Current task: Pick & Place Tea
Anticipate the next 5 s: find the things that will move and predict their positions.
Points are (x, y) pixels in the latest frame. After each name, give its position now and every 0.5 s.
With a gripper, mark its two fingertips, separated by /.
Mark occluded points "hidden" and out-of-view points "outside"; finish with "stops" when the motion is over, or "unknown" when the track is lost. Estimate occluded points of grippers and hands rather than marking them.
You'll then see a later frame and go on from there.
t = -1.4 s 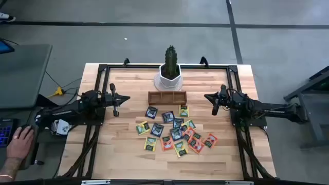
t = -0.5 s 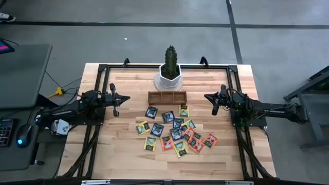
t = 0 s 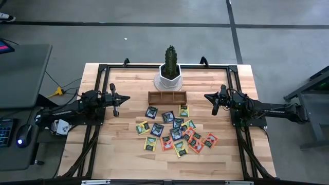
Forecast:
robot's left gripper: (131, 98)/(131, 98) (131, 98)/(131, 98) (131, 98)/(131, 98) (130, 105)/(130, 105) (129, 97)/(129, 101) (132, 104)/(130, 111) (133, 116)/(131, 122) (142, 118)/(141, 123) (141, 118)/(143, 123) (145, 117)/(146, 123) (143, 119)/(145, 125)

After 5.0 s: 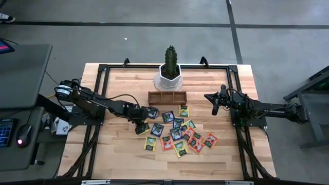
yellow tea packet: (143, 127) (143, 127) (143, 126) (143, 125) (144, 119) (148, 110) (151, 104) (153, 98) (155, 93) stops
robot's left gripper: (143, 119)/(145, 125) (142, 118)/(144, 125) (142, 118)/(143, 122) (142, 120)/(142, 120) (142, 114)/(142, 114) (147, 103)/(147, 103) (148, 90)/(148, 90) (152, 87)/(152, 87) (155, 85)/(155, 85) (154, 86)/(154, 86) (154, 88)/(154, 88)

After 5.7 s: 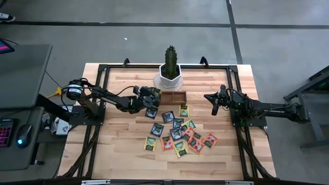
robot's left gripper: (154, 87)/(156, 89) (158, 84)/(161, 86) (159, 105)/(160, 108) (151, 124)/(151, 127) (143, 138)/(144, 141) (143, 145)/(143, 149) (149, 149)/(147, 152) (147, 149)/(145, 153) stops

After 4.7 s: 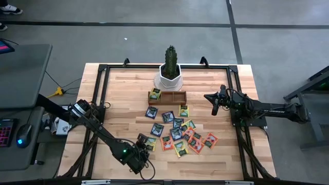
yellow tea packet: (150, 144) (150, 144) (150, 144) (151, 143) (151, 143) (152, 144) (153, 144) (152, 144) (151, 143) (152, 140) (155, 138)
robot's left gripper: (146, 147)/(144, 150) (146, 148)/(145, 151) (147, 145)/(146, 149) (147, 144)/(146, 147) (148, 146)/(147, 148) (148, 148)/(148, 148) (150, 149)/(150, 149) (149, 150)/(149, 150) (150, 148)/(150, 148) (158, 143)/(158, 143) (155, 141)/(155, 141)
robot's right gripper: (204, 96)/(204, 96) (204, 96)/(204, 96) (204, 96)/(204, 96) (204, 96)/(204, 96) (204, 96)/(204, 96) (204, 96)/(204, 96) (204, 96)/(204, 96) (204, 96)/(204, 96) (204, 96)/(204, 96) (204, 96)/(204, 96) (202, 108)/(202, 108)

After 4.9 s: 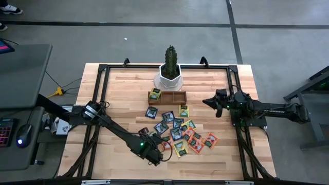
yellow tea packet: (154, 138) (156, 137) (157, 137) (159, 137) (161, 138) (165, 139) (166, 140) (167, 139) (167, 139) (166, 137) (167, 129)
robot's left gripper: (155, 141)/(155, 141) (154, 141)/(154, 141) (156, 141)/(156, 141) (158, 141)/(158, 141) (161, 143)/(161, 143) (163, 143)/(163, 143) (165, 140)/(165, 140) (165, 140)/(165, 140) (166, 140)/(166, 140) (165, 136)/(165, 136) (163, 130)/(163, 131)
robot's right gripper: (202, 103)/(202, 102) (198, 118)/(198, 117) (184, 128)/(184, 127) (173, 138)/(171, 135) (171, 141)/(167, 135) (171, 141)/(168, 137) (172, 141)/(169, 136) (171, 139)/(169, 137) (170, 138)/(170, 138) (173, 133)/(173, 133) (178, 122)/(178, 122)

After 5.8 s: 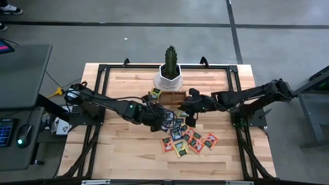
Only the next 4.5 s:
yellow tea packet: (168, 116) (169, 115) (171, 116) (172, 116) (178, 108) (182, 113) (183, 115) stops
robot's left gripper: (159, 109)/(159, 109) (158, 105)/(159, 108) (161, 105)/(163, 111) (161, 106)/(163, 113) (170, 109)/(171, 115) (178, 108)/(179, 114) (181, 115)/(180, 121) (185, 113)/(184, 119) stops
robot's right gripper: (178, 110)/(178, 110) (177, 114)/(177, 114) (180, 114)/(180, 114) (186, 113)/(186, 113) (184, 113)/(184, 113) (187, 118)/(187, 118) (188, 118)/(188, 118) (188, 120)/(188, 120) (188, 121)/(188, 121) (187, 122)/(187, 122)

